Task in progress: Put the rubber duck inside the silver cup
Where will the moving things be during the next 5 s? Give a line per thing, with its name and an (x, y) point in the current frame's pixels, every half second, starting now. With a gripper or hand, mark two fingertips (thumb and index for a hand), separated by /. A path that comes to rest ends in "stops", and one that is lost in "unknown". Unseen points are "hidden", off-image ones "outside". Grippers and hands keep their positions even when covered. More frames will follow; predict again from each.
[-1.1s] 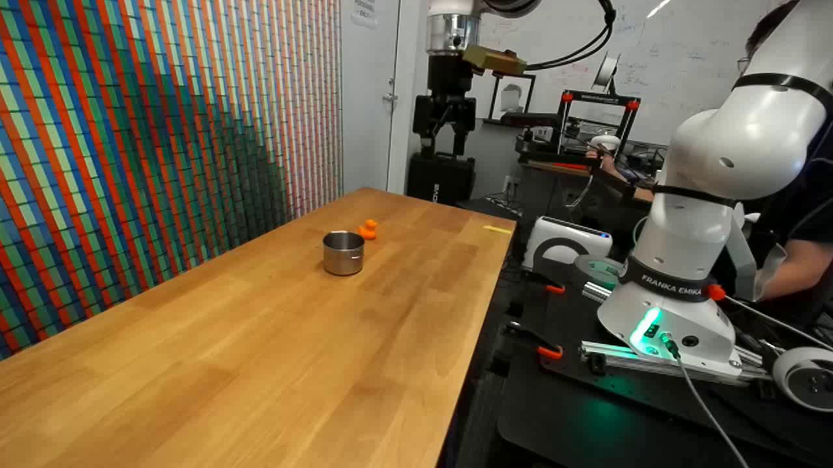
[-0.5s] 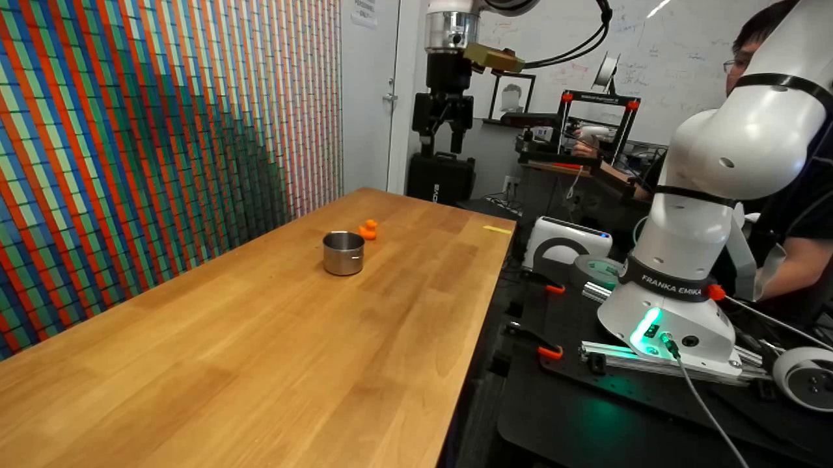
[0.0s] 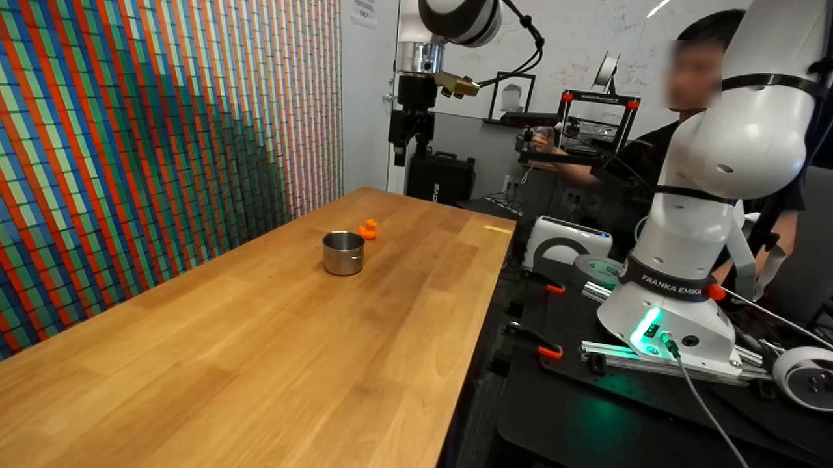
orange rubber duck: (368, 230) (368, 230) (368, 230) (368, 230) (368, 230) (368, 230) (367, 225) (360, 205) (354, 205) (350, 217) (344, 238)
human hand: (541, 135)/(531, 139) (532, 147)/(522, 152) (528, 157)/(518, 162) (527, 165)/(517, 171) (526, 174)/(515, 179) (526, 176)/(516, 181) (538, 154)/(529, 158) (550, 141)/(540, 146) (547, 147)/(537, 153) (537, 160)/(528, 165) (530, 162)/(520, 167)
gripper: (419, 162)/(400, 167) (384, 184)/(371, 192) (378, 192)/(366, 202) (380, 192)/(370, 205) (383, 207)/(371, 221) (378, 227)/(368, 236) (374, 229)/(367, 235) (362, 207)/(354, 212) (362, 198)/(353, 202) (358, 218)/(349, 222) (351, 235)/(341, 240)

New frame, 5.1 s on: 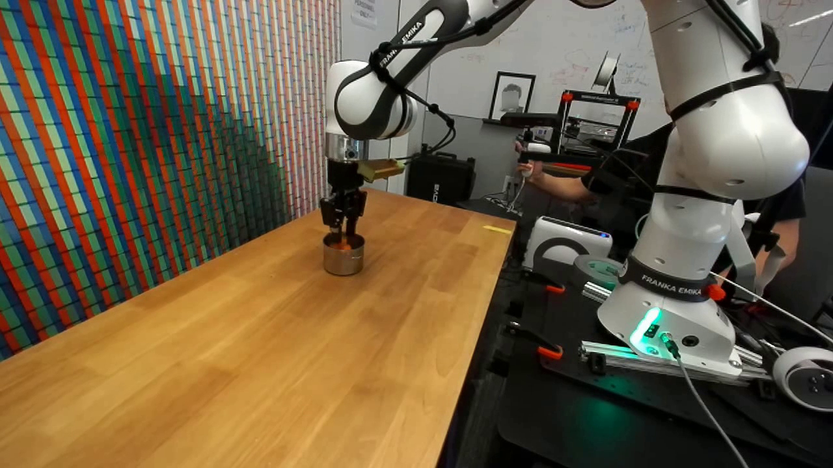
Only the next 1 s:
human hand: (528, 161)/(518, 166) (541, 134)/(530, 139) (549, 133)/(539, 138)
gripper: (350, 236)/(338, 242) (347, 217)/(324, 227) (352, 182)/(330, 191)

